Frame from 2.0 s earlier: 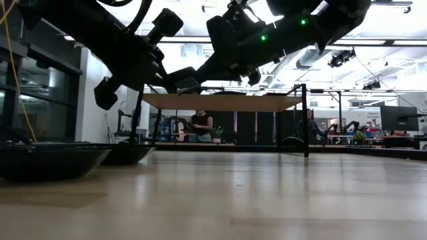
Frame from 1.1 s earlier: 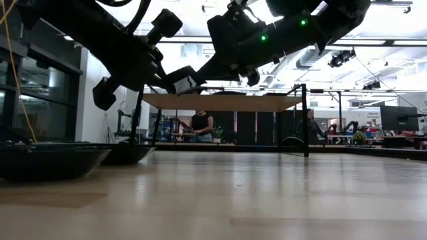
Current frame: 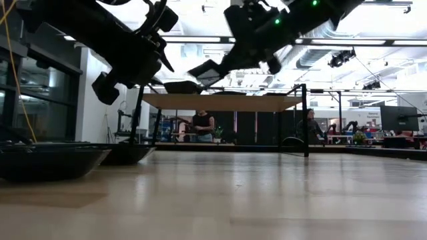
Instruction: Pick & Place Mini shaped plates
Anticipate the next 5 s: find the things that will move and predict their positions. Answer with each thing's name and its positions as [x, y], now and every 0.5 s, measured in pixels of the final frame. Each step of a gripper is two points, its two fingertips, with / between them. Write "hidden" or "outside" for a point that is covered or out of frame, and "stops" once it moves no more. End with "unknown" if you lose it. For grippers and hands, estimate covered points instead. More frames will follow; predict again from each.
black diamond-shaped mini plate: [206, 73] [254, 47] [271, 63] [274, 77] [272, 82] [272, 87] [272, 90] [273, 94] stops
robot's left gripper: [172, 54]/[162, 66] [153, 62]/[145, 74] [149, 64]/[143, 76] [156, 42]/[150, 50] [156, 41]/[150, 48] [156, 40]/[149, 46] [156, 40]/[149, 46] [155, 41]/[149, 47] [155, 43]/[148, 48] [155, 43]/[148, 48] [149, 55]/[142, 58]
robot's right gripper: [218, 69]/[218, 69] [262, 44]/[262, 44] [280, 59]/[280, 59] [282, 75]/[282, 75] [280, 82]/[280, 82] [282, 84]/[282, 84] [278, 91]/[278, 91] [278, 90]/[279, 91] [275, 87]/[280, 91] [287, 70]/[292, 75] [296, 52]/[300, 57]

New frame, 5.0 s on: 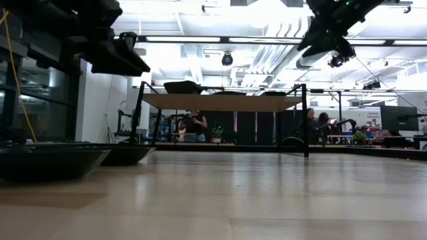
black rounded mini plate: [118, 154] [118, 154] [118, 154] [118, 154] [118, 154] [118, 154] [118, 154] [120, 154] [125, 155] [126, 155] [129, 154]
robot's left gripper: [149, 55]/[142, 58] [133, 65]/[124, 64] [107, 75]/[92, 73] [103, 102]/[94, 99] [100, 117]/[99, 114] [96, 129]/[95, 126] [106, 121]/[101, 119] [98, 115]/[75, 125] [97, 124]/[76, 135] [101, 127]/[79, 138] [109, 132]/[91, 144]
robot's right gripper: [296, 52]/[300, 57] [295, 37]/[299, 42] [290, 49]/[294, 52] [287, 48]/[290, 52] [292, 37]/[295, 42] [289, 51]/[292, 54] [285, 78]/[288, 78] [286, 79]/[288, 79] [281, 74]/[284, 75] [278, 71]/[281, 73] [277, 70]/[281, 72]

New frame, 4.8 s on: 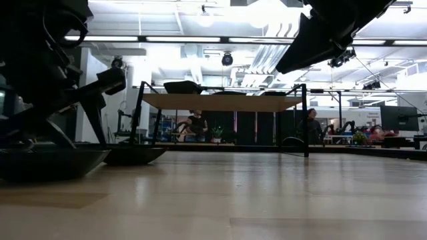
black rounded mini plate: [127, 155] [132, 154] [137, 152] [159, 122] [178, 90] [195, 60] [212, 65] [210, 59] [208, 54] stops
robot's left gripper: [108, 133]/[88, 145] [103, 136]/[93, 141] [104, 133]/[104, 134] [124, 113]/[124, 113] [166, 63]/[166, 63] [176, 46]/[176, 46] [193, 53]/[193, 53] [196, 54]/[196, 54] [191, 47]/[191, 47] stops
robot's right gripper: [277, 70]/[281, 72] [277, 70]/[281, 72] [277, 70]/[281, 72] [275, 68]/[278, 71] [263, 48]/[260, 47] [242, 24]/[238, 20] [231, 30]/[232, 23] [230, 30]/[237, 35] [227, 37]/[234, 43] [217, 44]/[223, 51] [219, 42]/[225, 49]

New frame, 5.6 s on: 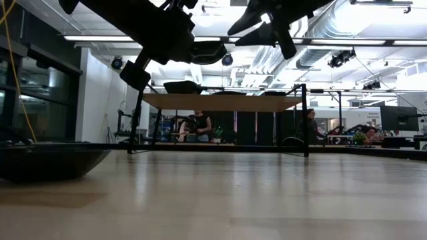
black rounded mini plate: [206, 53] [206, 52] [207, 52] [208, 52] [209, 53] [210, 54] [212, 50] [220, 51] [228, 52] [237, 54] [235, 67]
robot's left gripper: [189, 45]/[189, 45] [193, 44]/[193, 44] [193, 45]/[193, 45] [193, 45]/[193, 45] [194, 45]/[194, 45] [200, 49]/[200, 49] [211, 42]/[205, 52] [200, 32]/[191, 46] [191, 57]/[180, 71] [202, 76]/[191, 87] [195, 70]/[183, 76]
robot's right gripper: [228, 33]/[234, 42] [223, 42]/[232, 54] [222, 45]/[229, 54] [224, 48]/[227, 51] [226, 50]/[226, 50] [226, 50]/[226, 50] [225, 49]/[225, 49] [230, 46]/[230, 46] [247, 46]/[247, 46] [245, 47]/[245, 47] [232, 65]/[232, 65]

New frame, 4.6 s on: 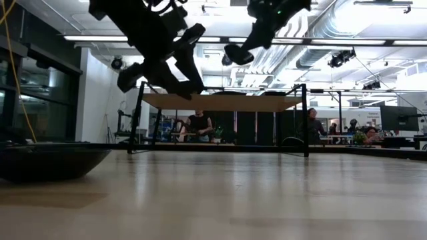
black rounded mini plate: [239, 54] [234, 70] [232, 74] [232, 75] [231, 75] [230, 78] [231, 81] [231, 86] [231, 92] [231, 95] [231, 95]
robot's left gripper: [203, 74]/[192, 84] [193, 72]/[181, 78] [189, 81]/[176, 88] [196, 70]/[185, 77] [196, 70]/[186, 77] [196, 70]/[186, 76] [196, 70]/[186, 77] [196, 70]/[185, 77] [195, 72]/[184, 78] [184, 74]/[173, 77] [144, 60]/[133, 60]
robot's right gripper: [241, 50]/[241, 50] [231, 66]/[231, 66] [229, 69]/[229, 69] [227, 67]/[227, 67] [225, 65]/[225, 65] [224, 67]/[224, 67] [224, 71]/[224, 71] [226, 72]/[224, 72] [226, 70]/[225, 70] [236, 56]/[234, 58] [235, 22]/[233, 23]

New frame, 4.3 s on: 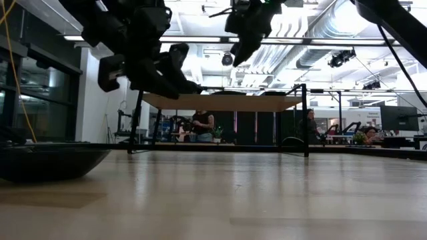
black shallow mini dish: [45, 164] [45, 164] [45, 164] [45, 164] [45, 164] [45, 164] [45, 164] [44, 164] [42, 164] [45, 163] [57, 159]
robot's left gripper: [192, 75]/[181, 81] [160, 68]/[149, 70] [116, 61]/[104, 57] [110, 46]/[101, 40] [112, 44]/[105, 39] [113, 44]/[106, 39] [113, 45]/[106, 40] [112, 46]/[105, 41] [112, 46]/[105, 41] [111, 46]/[104, 41] [110, 48]/[102, 44]
robot's right gripper: [234, 65]/[233, 67] [229, 24]/[227, 26] [231, 83]/[230, 84] [153, 110]/[151, 108] [137, 105]/[120, 84] [119, 119]/[105, 96] [112, 140]/[95, 119] [108, 151]/[91, 130] [100, 158]/[83, 137] [98, 164]/[83, 147] [94, 157]/[90, 153]

